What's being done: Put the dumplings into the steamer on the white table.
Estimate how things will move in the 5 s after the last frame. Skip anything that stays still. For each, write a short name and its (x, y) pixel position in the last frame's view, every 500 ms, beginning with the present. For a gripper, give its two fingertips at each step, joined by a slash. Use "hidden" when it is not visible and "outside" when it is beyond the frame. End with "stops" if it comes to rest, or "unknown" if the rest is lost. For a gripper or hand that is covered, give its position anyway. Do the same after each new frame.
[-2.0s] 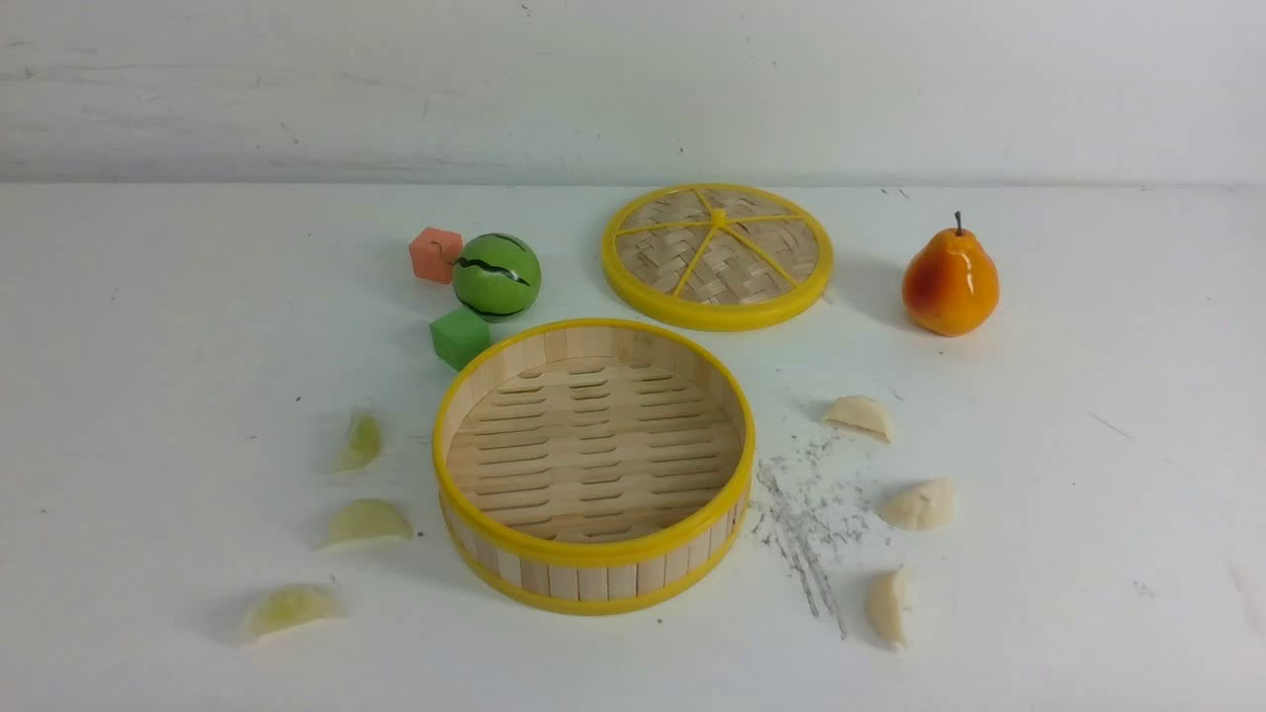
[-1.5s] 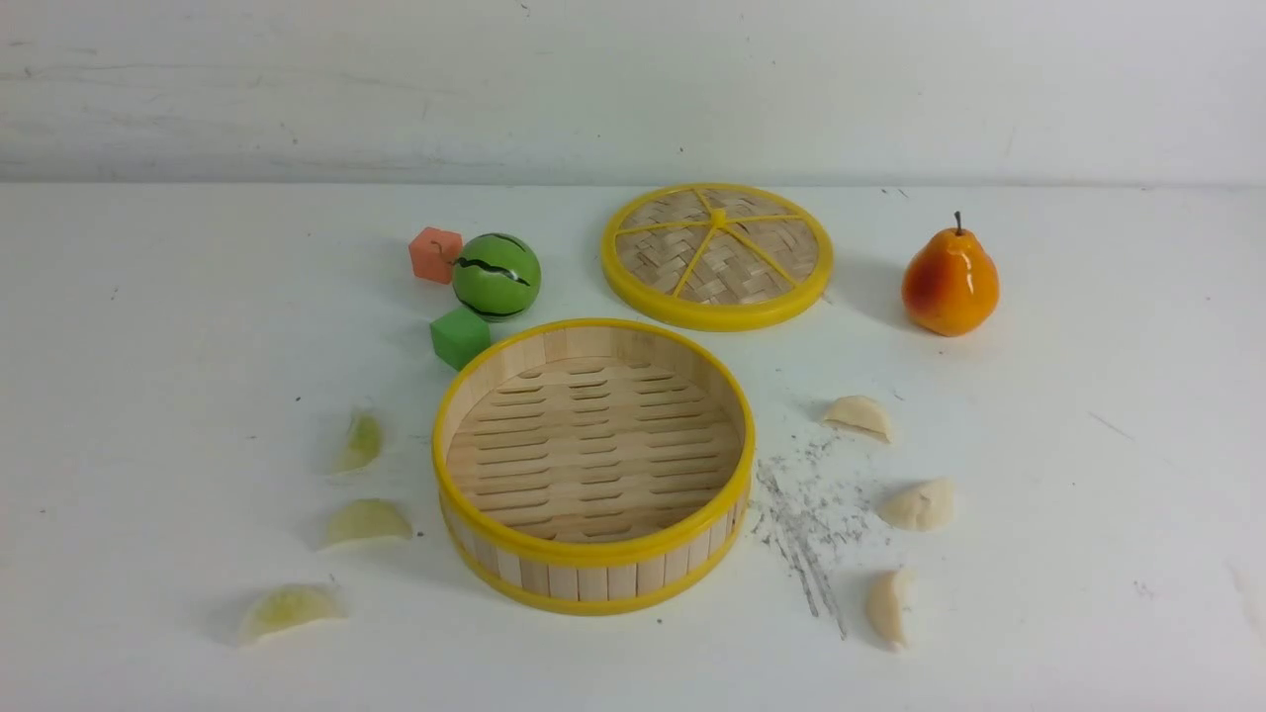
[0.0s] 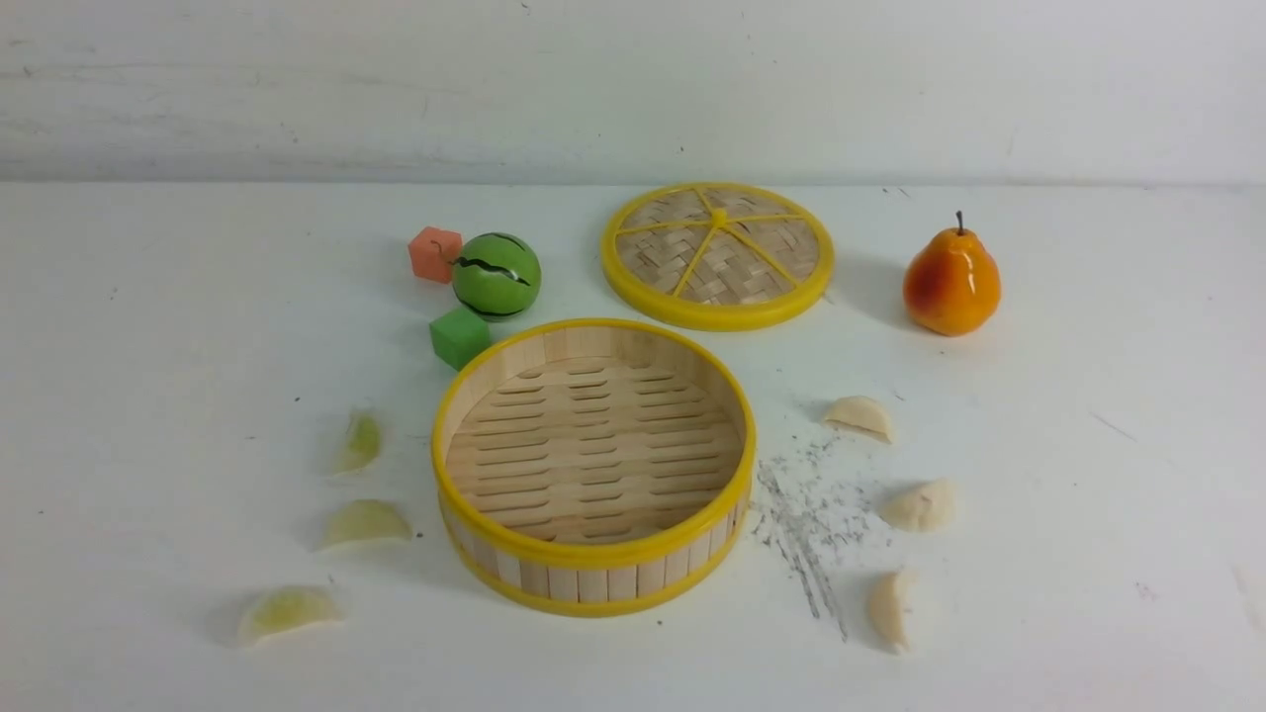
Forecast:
green dumpling: (360, 441) (360, 441) (360, 441) (357, 442) (355, 444) (352, 445) (537, 400) (555, 411) stops
robot's left gripper: outside outside (198, 465)/(198, 465) (329, 390)/(346, 388) (327, 430)/(378, 435) (351, 438)/(381, 440) (565, 344)/(595, 338) (548, 407)/(582, 402) (482, 304)/(549, 304) (271, 566)/(330, 580) (302, 597)/(354, 615)
robot's right gripper: outside outside (1142, 567)/(1144, 566) (1004, 578)/(1006, 578) (1006, 573)/(1009, 572) (1001, 567)/(1005, 566) (994, 556)/(999, 555) (993, 554)/(998, 553) (993, 561)/(1000, 559) (984, 563)/(993, 560) (979, 557)/(991, 554)

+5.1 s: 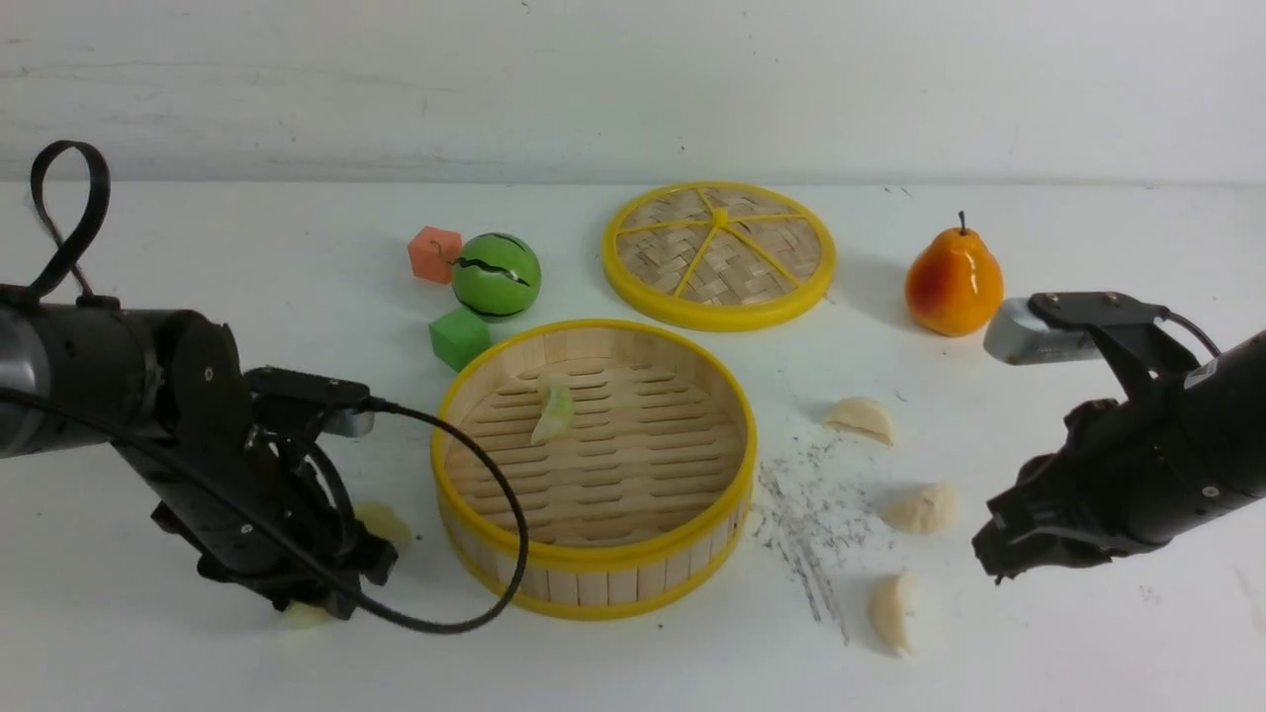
green dumpling: (307, 605) (305, 599) (633, 330) (659, 419) (680, 425) (696, 431) (697, 437) (706, 436) (706, 439) (619, 393) (604, 402)
robot's left gripper: (303, 595)/(356, 609) (303, 596)/(348, 598) (628, 323)/(666, 313) (662, 412)/(696, 408) (641, 385)/(688, 381) (647, 374)/(695, 377) (703, 426)/(729, 437) (698, 401)/(735, 416) (711, 432)/(733, 442) (619, 360)/(645, 360) (598, 401)/(631, 397)
robot's right gripper: (979, 557)/(991, 554) (978, 554)/(991, 551) (972, 546)/(986, 543) (970, 549)/(984, 545) (966, 547)/(981, 544) (961, 543)/(978, 539) (957, 542)/(975, 537) (954, 539)/(973, 535) stops

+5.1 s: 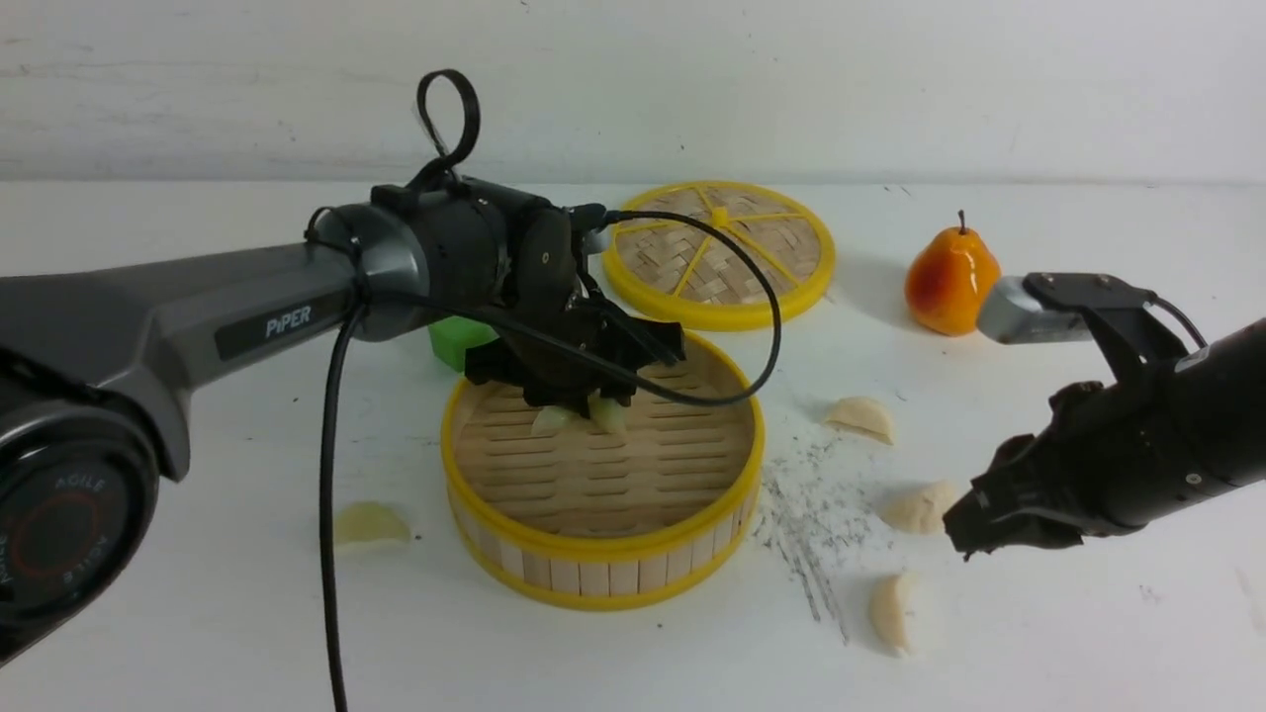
green dumpling: (366, 524) (366, 524) (366, 524) (366, 528) (368, 529) (369, 530) (398, 427) (542, 349) (661, 402) (665, 420) (669, 419)
robot's left gripper: (595, 399)/(634, 395) (369, 329)/(424, 344) (340, 483)/(371, 500) (364, 515)/(387, 537) (371, 515)/(395, 517) (360, 512)/(411, 520) (374, 491)/(409, 495) (571, 318)/(609, 318) (664, 397)/(699, 403) (654, 411)/(701, 418) (606, 173)/(623, 176)
robot's right gripper: (949, 533)/(970, 529) (949, 539)/(970, 533) (944, 541)/(966, 536) (943, 541)/(965, 536) (942, 540)/(965, 535) (939, 537)/(963, 532) (938, 536)/(962, 530) (938, 530)/(963, 524) (927, 567)/(952, 562) (918, 566)/(943, 562) (1016, 481)/(1047, 473)

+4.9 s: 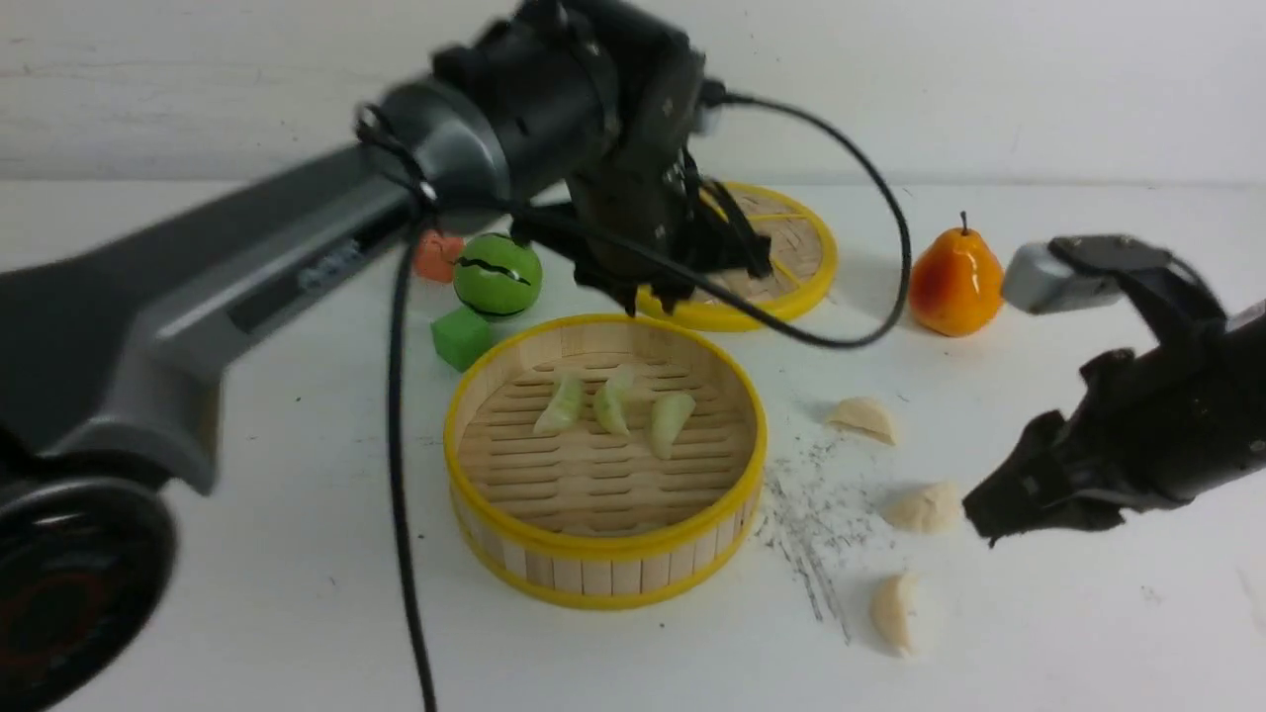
white dumpling: (861, 417) (861, 417) (861, 419) (843, 416) (700, 349) (572, 471) (562, 471) stops
white dumpling: (920, 506) (920, 506) (920, 506) (920, 506) (920, 506) (920, 506) (920, 506) (920, 506) (920, 506) (923, 509) (869, 465)
robot's left gripper: (642, 297)/(680, 302) (262, 45)/(262, 45) outside outside (12, 624)/(12, 624) outside outside outside outside stops
robot's right gripper: (966, 527)/(994, 517) (952, 443)/(997, 434) (850, 404)/(895, 374) (844, 437)/(869, 424) (635, 349)/(666, 341) (541, 464)/(575, 451) (527, 419)/(598, 396) (831, 406)/(907, 397) (866, 462)/(939, 480) (888, 484)/(962, 499) (897, 515)/(928, 507)

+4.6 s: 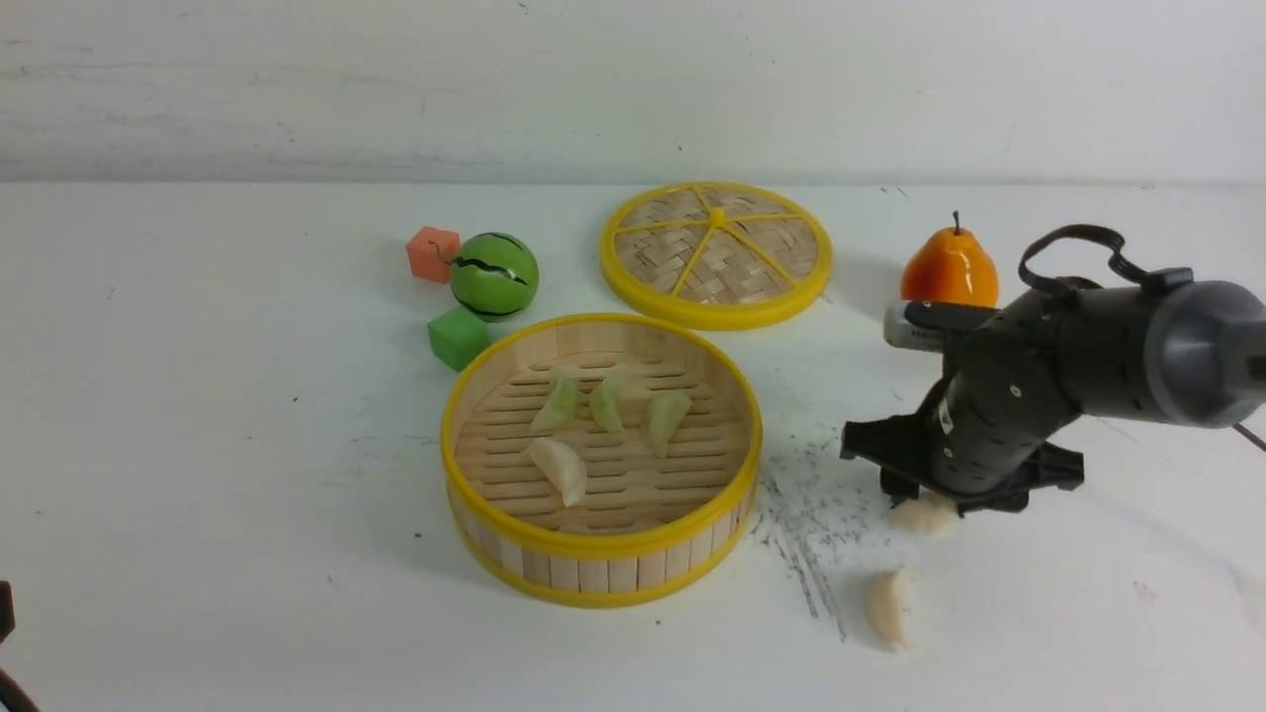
white dumpling: (924, 510) (850, 448) (735, 440) (628, 483) stops
white dumpling: (890, 609) (895, 614) (898, 617) (898, 617) (898, 617) (898, 617) (896, 624) hidden (655, 477) (666, 478) (680, 481)
robot's left gripper: outside outside outside outside outside/(2, 610) outside/(12, 618) (32, 626)/(51, 628) (40, 622)/(60, 625) (37, 611)/(60, 615) (28, 619)/(53, 623) (25, 622)/(52, 625)
robot's right gripper: (890, 495)/(950, 502) (913, 483)/(944, 474) (626, 373)/(656, 362) (592, 457)/(622, 445) (633, 276)/(697, 256) (820, 527)/(883, 534) (839, 581)/(911, 592) (837, 609)/(871, 607) (678, 409)/(711, 405) (625, 474)/(655, 470) (650, 477)/(688, 473)

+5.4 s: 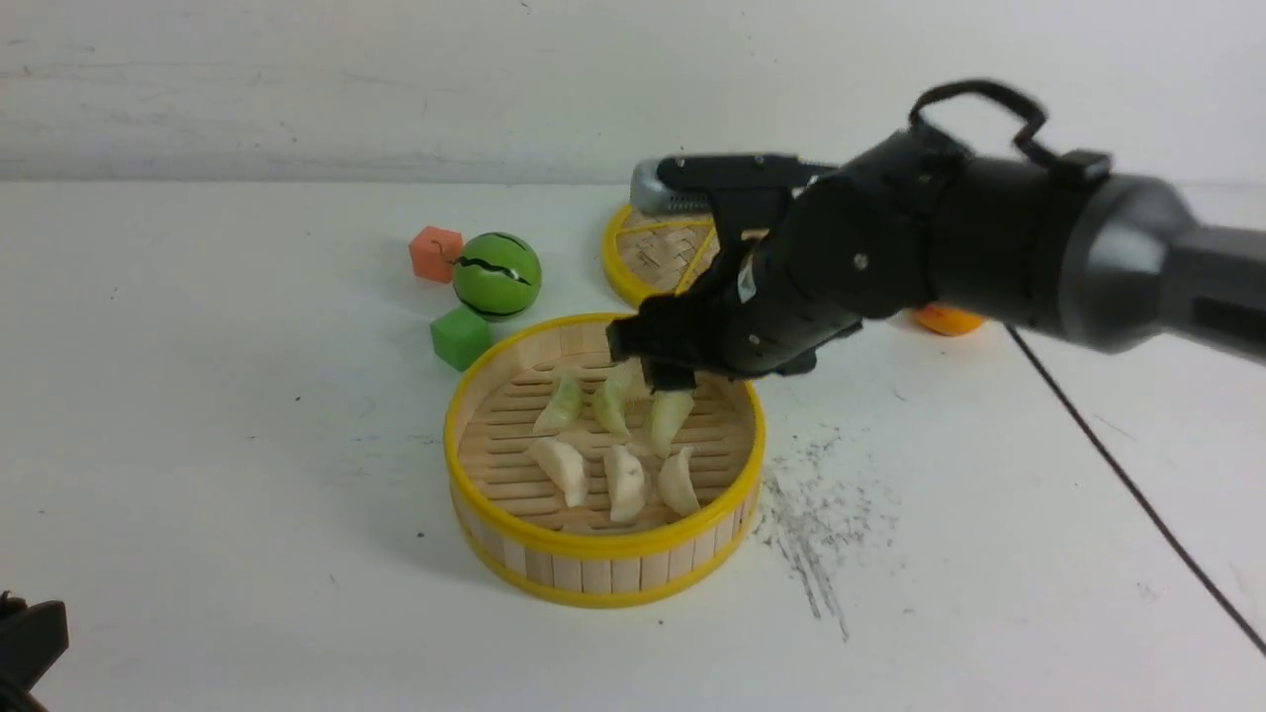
robot's left gripper: (22, 621)/(53, 625) (21, 621)/(53, 625) (20, 621)/(54, 625) (13, 626)/(50, 630) (4, 630)/(46, 635) (0, 633)/(43, 638) outside/(45, 638) outside/(47, 638) outside/(53, 651) outside outside
robot's right gripper: (646, 372)/(718, 364) (1017, 324)/(1017, 323) (884, 540)/(884, 539) (1134, 467)/(1135, 466) outside outside stops

